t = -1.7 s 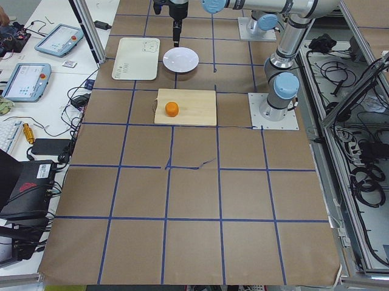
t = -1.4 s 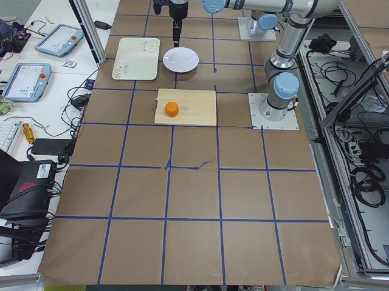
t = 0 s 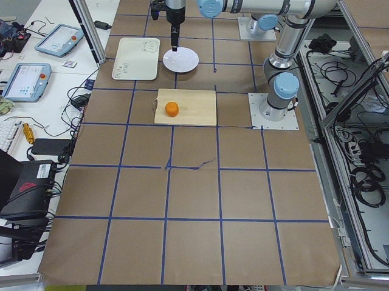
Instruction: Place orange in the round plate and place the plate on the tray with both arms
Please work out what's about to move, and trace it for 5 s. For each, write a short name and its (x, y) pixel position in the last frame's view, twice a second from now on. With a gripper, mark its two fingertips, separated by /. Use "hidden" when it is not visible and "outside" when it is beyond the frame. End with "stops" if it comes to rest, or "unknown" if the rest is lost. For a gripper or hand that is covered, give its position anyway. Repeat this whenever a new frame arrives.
orange: (172, 109) (172, 109) (172, 109) (171, 107) (168, 97) (165, 87) (170, 74) (177, 61) stops
robot's left gripper: (175, 52)/(176, 39) (175, 82)/(175, 69) (175, 107)/(176, 95) (175, 115)/(177, 103) (172, 114)/(173, 104) (170, 95)/(169, 86) (173, 69)/(169, 61) (185, 63)/(180, 57) (185, 62)/(178, 53) (172, 63)/(165, 51) (168, 60)/(164, 46)
robot's right gripper: outside outside outside outside outside outside outside outside outside outside (176, 13)/(176, 11)

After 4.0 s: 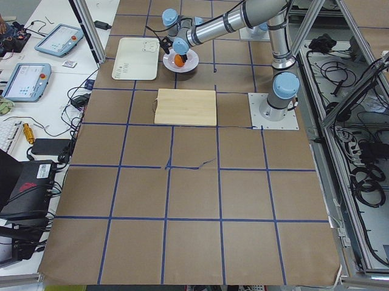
orange: (179, 61) (179, 61) (179, 61) (179, 61) (179, 61) (179, 61) (179, 61) (179, 61) (178, 61) (172, 61) (167, 59)
round white plate: (181, 59) (181, 59) (181, 59) (181, 59) (181, 59) (181, 59) (181, 59) (181, 59) (180, 59) (176, 57) (173, 55)
robot's left gripper: (185, 62)/(178, 53) (172, 63)/(165, 51) (168, 60)/(164, 46) (168, 48)/(166, 34) (176, 45)/(174, 32) (181, 48)/(179, 35) stops
robot's right gripper: outside outside (176, 13)/(176, 11) (183, 37)/(183, 36) (185, 51)/(186, 50) (185, 54)/(188, 53) (185, 56)/(188, 54) (186, 57)/(187, 56) (185, 56)/(186, 55) (177, 51)/(178, 51) (175, 49)/(176, 49)

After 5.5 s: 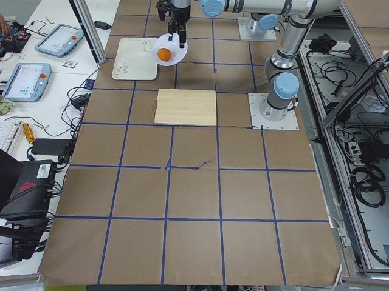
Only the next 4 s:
orange: (164, 54) (152, 52) (140, 51) (135, 51) (136, 53) (137, 55) stops
round white plate: (170, 50) (157, 48) (145, 47) (139, 48) (141, 50) (142, 53) stops
robot's right gripper: (170, 42)/(171, 42) (150, 35)/(150, 35) (140, 37)/(141, 37) (143, 43)/(143, 43) (144, 45)/(144, 45) (142, 40)/(146, 42) (146, 24)/(148, 21) outside outside

